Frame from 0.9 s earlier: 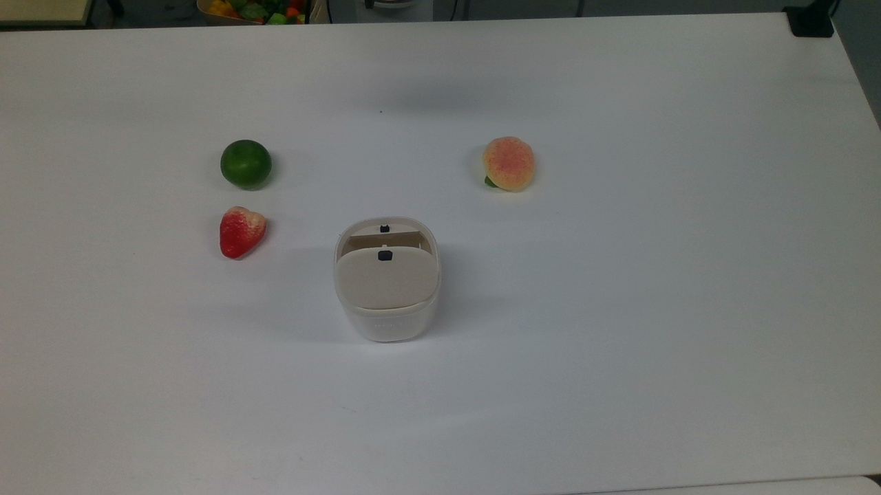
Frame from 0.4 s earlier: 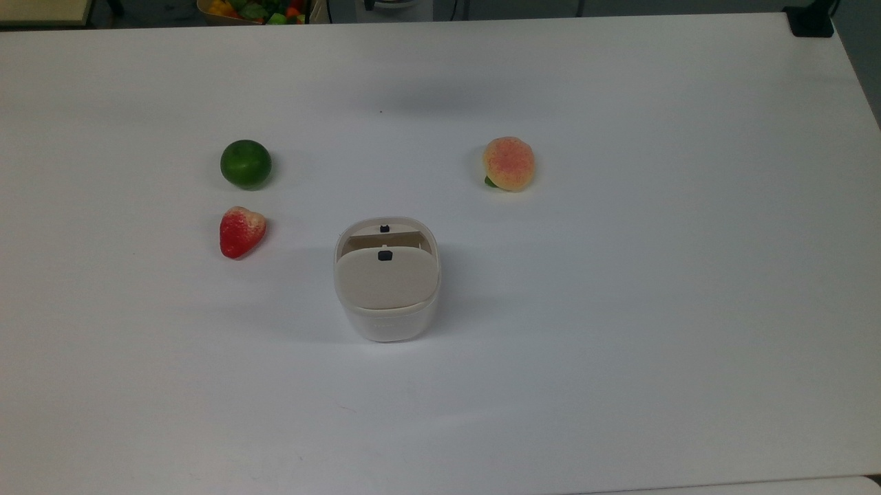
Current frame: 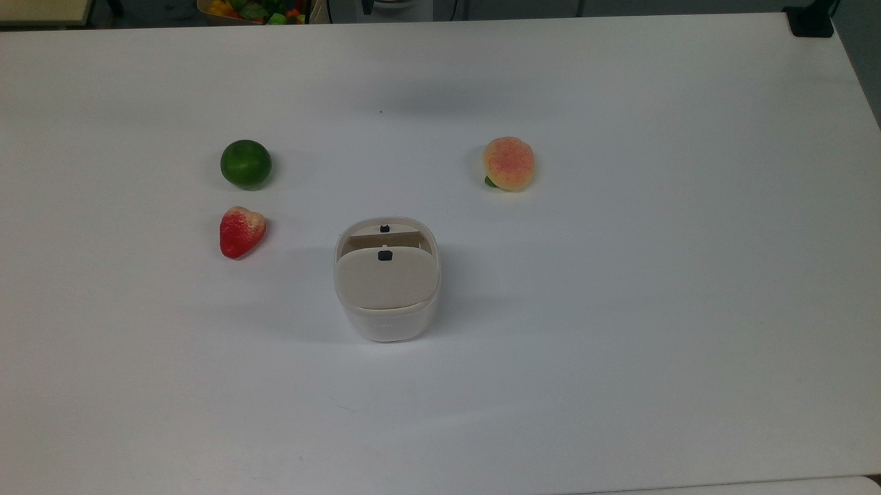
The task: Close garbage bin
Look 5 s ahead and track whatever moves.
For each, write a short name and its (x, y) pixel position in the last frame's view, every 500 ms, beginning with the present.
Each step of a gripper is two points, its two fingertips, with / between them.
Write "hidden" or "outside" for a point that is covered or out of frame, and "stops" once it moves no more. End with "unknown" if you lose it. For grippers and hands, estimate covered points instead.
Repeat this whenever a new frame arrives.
gripper: (293, 7)/(365, 10) (331, 27)/(341, 27) (344, 50)/(344, 50) (361, 88)/(361, 88) (385, 149)/(385, 149) (378, 221)/(378, 221) (377, 255)/(378, 255) (373, 263)/(374, 263) (363, 255)/(364, 255) (364, 239)/(365, 239) (371, 225)/(372, 224)

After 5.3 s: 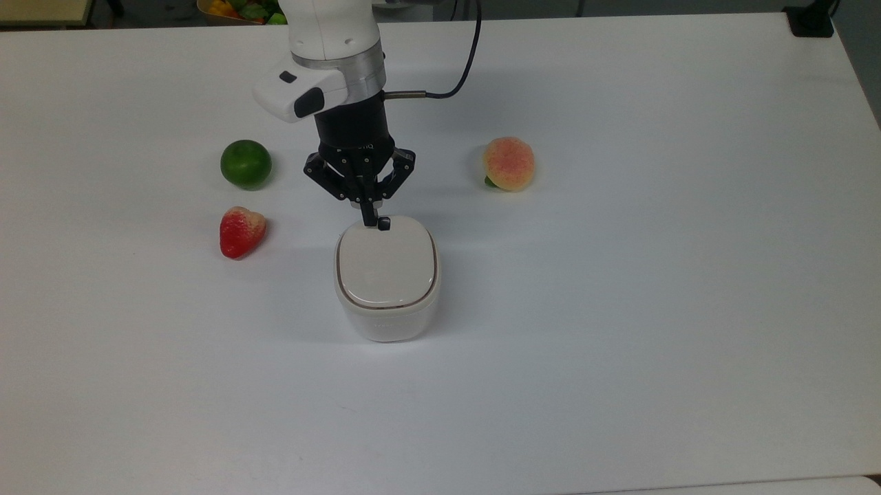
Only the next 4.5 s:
gripper: (372, 225)/(372, 225) (373, 228)/(374, 228) (373, 229)/(374, 229) (374, 229)/(374, 229) (374, 232)/(375, 232) (374, 233)/(375, 233) (374, 227)/(374, 227) (373, 171)/(394, 170) (343, 56)/(419, 52) (300, 8)/(376, 13)

